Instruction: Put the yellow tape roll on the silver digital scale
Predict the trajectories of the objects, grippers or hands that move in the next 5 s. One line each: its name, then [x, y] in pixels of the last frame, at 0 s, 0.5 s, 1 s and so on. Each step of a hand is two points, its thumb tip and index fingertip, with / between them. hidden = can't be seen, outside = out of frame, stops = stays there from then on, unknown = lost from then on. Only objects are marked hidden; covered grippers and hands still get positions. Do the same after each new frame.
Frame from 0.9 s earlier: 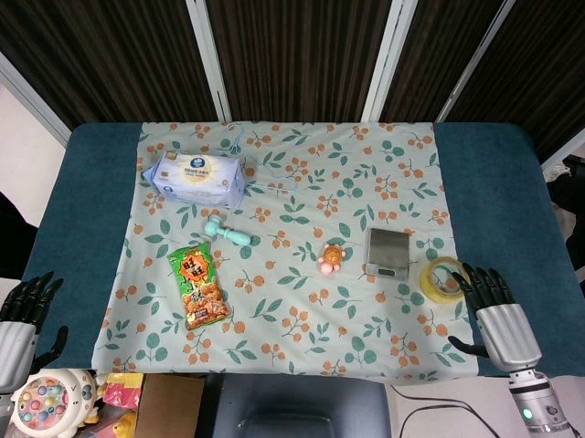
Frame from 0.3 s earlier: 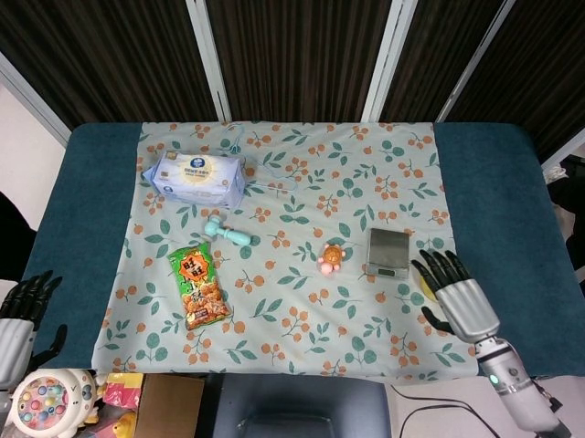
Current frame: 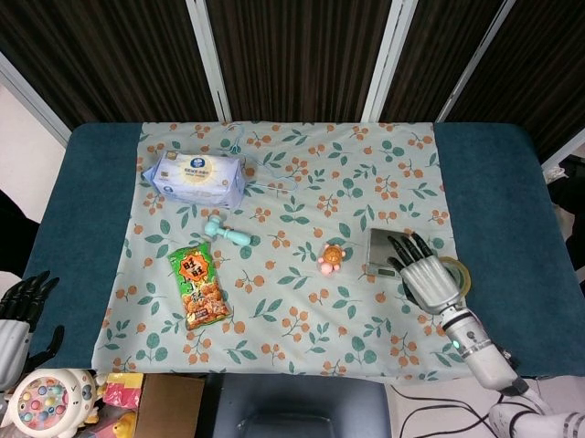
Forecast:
yellow tape roll: [445, 280] [445, 280] [445, 280] [445, 280] [445, 280] [445, 280] [445, 280] [444, 282] [442, 264] [412, 241] [400, 241]
right robot hand: [404, 281]/[388, 259] [381, 279]/[368, 266] [384, 280]/[371, 268] [381, 281]/[369, 268] [380, 281]/[368, 269] [400, 283]/[387, 246] [428, 308]/[416, 256] [434, 309]/[426, 262] [431, 288]/[429, 240] [398, 265]/[397, 218] [389, 264]/[382, 213]

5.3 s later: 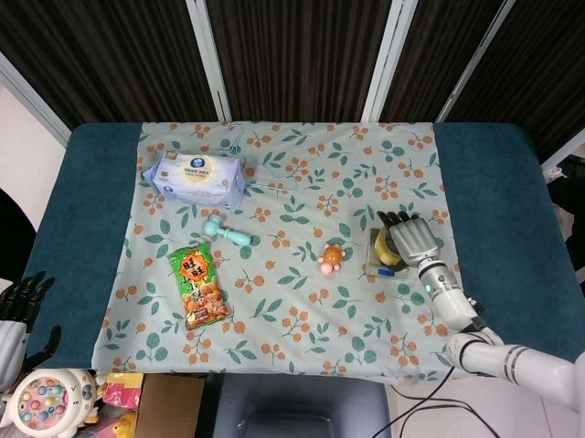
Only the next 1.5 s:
right robot hand: [388, 267]/[378, 213] [394, 270]/[384, 213] [427, 298]/[429, 236] [463, 334]/[478, 269]

